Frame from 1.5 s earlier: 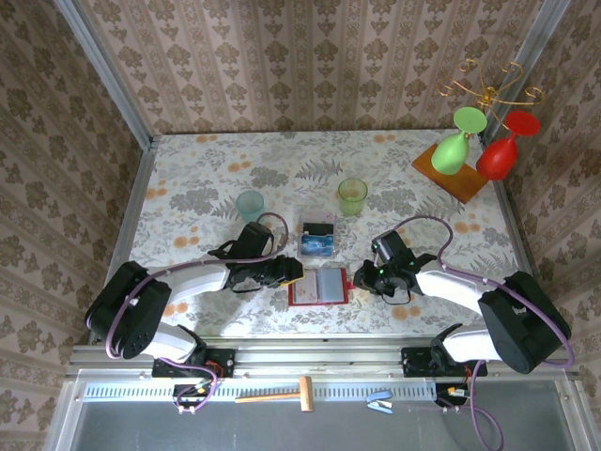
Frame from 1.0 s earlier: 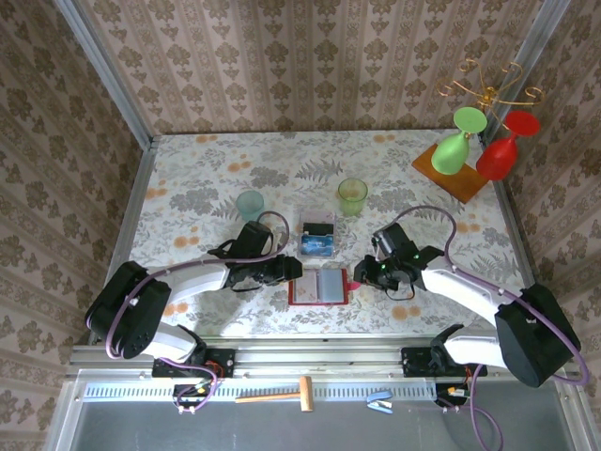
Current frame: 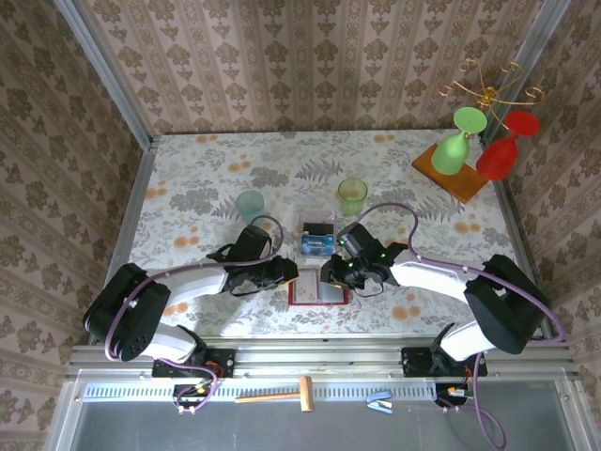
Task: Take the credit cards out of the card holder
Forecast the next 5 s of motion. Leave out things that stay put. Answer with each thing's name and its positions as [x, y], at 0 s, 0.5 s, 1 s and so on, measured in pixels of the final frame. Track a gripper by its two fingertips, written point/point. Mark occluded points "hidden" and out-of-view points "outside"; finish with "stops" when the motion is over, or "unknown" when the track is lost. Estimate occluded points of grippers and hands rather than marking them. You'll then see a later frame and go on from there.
robot's left gripper: [292, 278]/[298, 274] [294, 280]/[297, 279] [293, 285]/[294, 284] [294, 285]/[295, 285] [295, 285]/[296, 285] [293, 284]/[294, 284] [302, 287]/[303, 287] [300, 290]/[301, 290] [300, 290]/[300, 290] [297, 289]/[297, 288] [303, 284]/[304, 284]
robot's right gripper: [322, 279]/[328, 281] [314, 282]/[320, 284] [311, 282]/[316, 284] [311, 283]/[317, 285] [316, 284]/[322, 286] [315, 281]/[322, 283] [315, 281]/[321, 283] [311, 280]/[317, 282] [314, 283]/[320, 285] stops

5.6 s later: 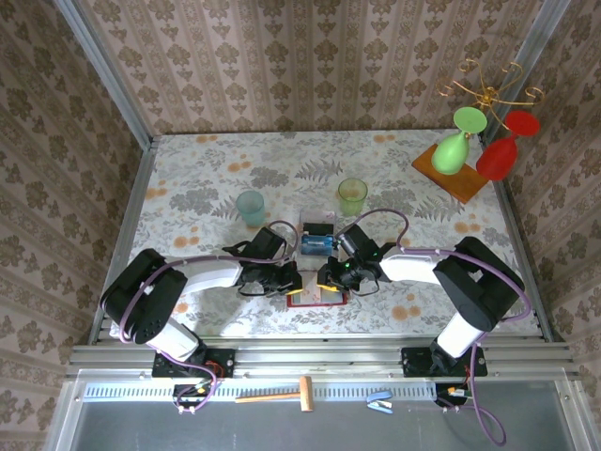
pale pink card: [310, 288] [310, 288] [311, 288] [316, 286] [325, 283] [330, 273] [330, 253] [326, 231] [322, 218] stops
robot's left gripper: [301, 288]/[302, 288] [301, 288]/[302, 288] [301, 288]/[302, 288] [301, 289]/[301, 289] [300, 289]/[302, 288] [284, 288]/[293, 285] [284, 292]/[294, 289] [284, 292]/[293, 288] [276, 293]/[285, 289] [273, 295]/[282, 290] [271, 296]/[280, 291]
robot's right gripper: [318, 283]/[323, 285] [317, 283]/[321, 284] [315, 283]/[318, 285] [319, 281]/[320, 282] [331, 278]/[332, 279] [336, 268]/[336, 268] [337, 246]/[338, 245] [329, 225]/[329, 225] [325, 210]/[325, 209] [321, 205]/[321, 204] [320, 214]/[321, 212]

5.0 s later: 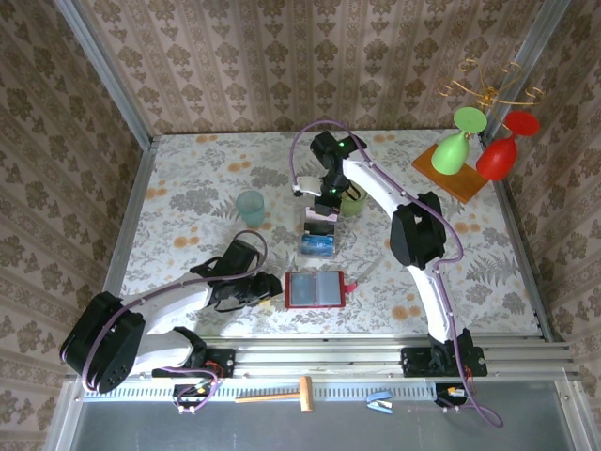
robot's left gripper: [271, 295]/[280, 291] [270, 295]/[280, 291] [273, 295]/[281, 291] [280, 289]/[283, 287] [287, 290]/[287, 289] stops
robot's right gripper: [321, 213]/[321, 212] [321, 211]/[322, 206] [326, 208]/[328, 202] [315, 234]/[319, 229] [323, 251]/[328, 250] [313, 274]/[319, 275] [305, 288]/[313, 289] [303, 289]/[310, 290] [304, 290]/[312, 291] stops

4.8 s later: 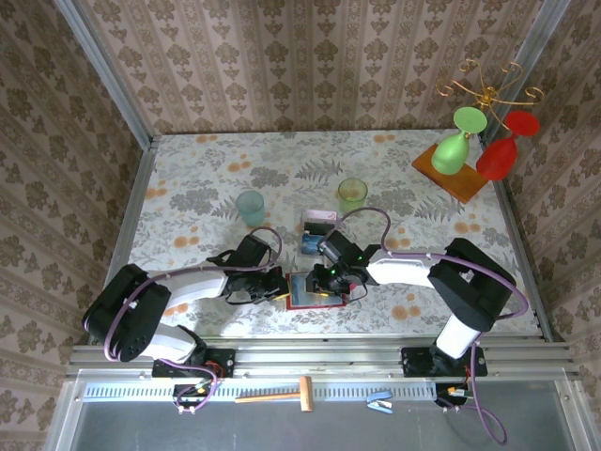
robot's left gripper: [288, 292]/[288, 292] [291, 287]/[296, 284] [295, 290]/[303, 286] [298, 288]/[303, 286] [304, 281]/[309, 279] [313, 277]/[320, 274] [325, 276]/[334, 272] [329, 280]/[339, 276] [329, 278]/[342, 273] [326, 273]/[337, 268] [306, 279]/[317, 274]
robot's right gripper: [309, 289]/[316, 291] [309, 289]/[316, 291] [309, 288]/[315, 290] [309, 287]/[314, 289] [317, 282]/[324, 284] [335, 271]/[343, 274] [349, 271]/[356, 274] [352, 273]/[361, 276] [353, 273]/[362, 277] [349, 274]/[357, 277] [334, 279]/[343, 282]

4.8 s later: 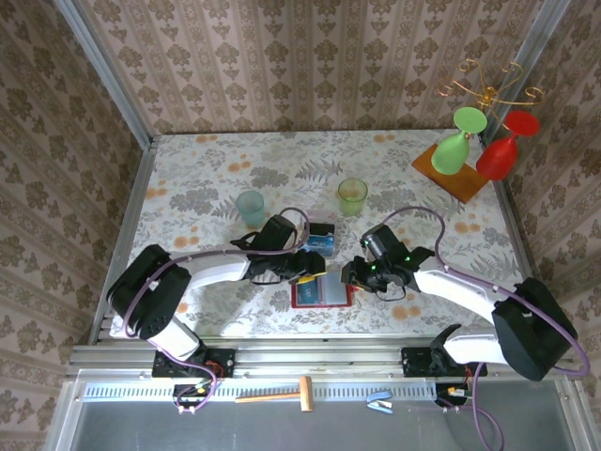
robot's left gripper: [314, 276]/[326, 271] [298, 284]/[309, 278] [296, 289]/[303, 285] [295, 289]/[302, 285] [295, 288]/[301, 285] [295, 289]/[301, 285] [294, 286]/[300, 283] [300, 288]/[301, 287] stops
robot's right gripper: [342, 279]/[351, 283] [326, 281]/[335, 284] [318, 287]/[326, 289] [312, 286]/[317, 288] [310, 288]/[315, 290] [313, 288]/[319, 289] [313, 283]/[320, 285] [319, 285]/[325, 287] stops

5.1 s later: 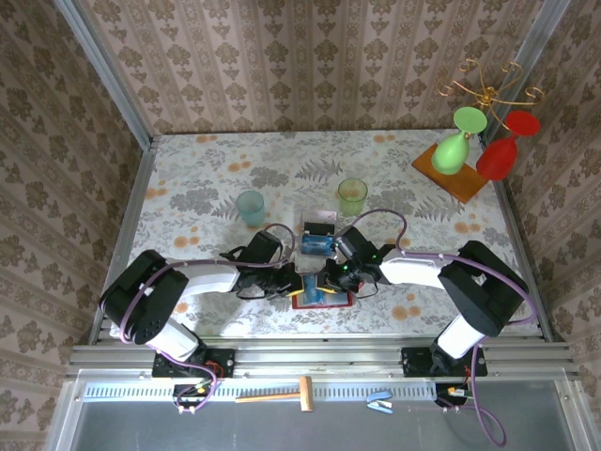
blue card: [314, 288] [319, 288] [325, 287] [330, 287] [335, 287] [341, 269] [337, 246] [328, 237] [320, 232] [318, 239] [317, 244]
robot's left gripper: [302, 289]/[302, 289] [303, 289]/[304, 289] [304, 288]/[305, 288] [312, 287]/[313, 287] [312, 286]/[312, 286] [301, 287]/[301, 287] [289, 283]/[290, 283] [274, 282]/[276, 281] [262, 287]/[264, 286] [257, 287]/[259, 286] [248, 285]/[251, 283]
robot's right gripper: [318, 286]/[321, 287] [323, 284]/[326, 285] [332, 284]/[334, 285] [333, 285]/[335, 286] [341, 283]/[342, 283] [349, 268]/[350, 268] [342, 242]/[342, 242] [329, 230]/[330, 229] [322, 227]/[322, 227] [319, 235]/[320, 235] [320, 237]/[322, 230]

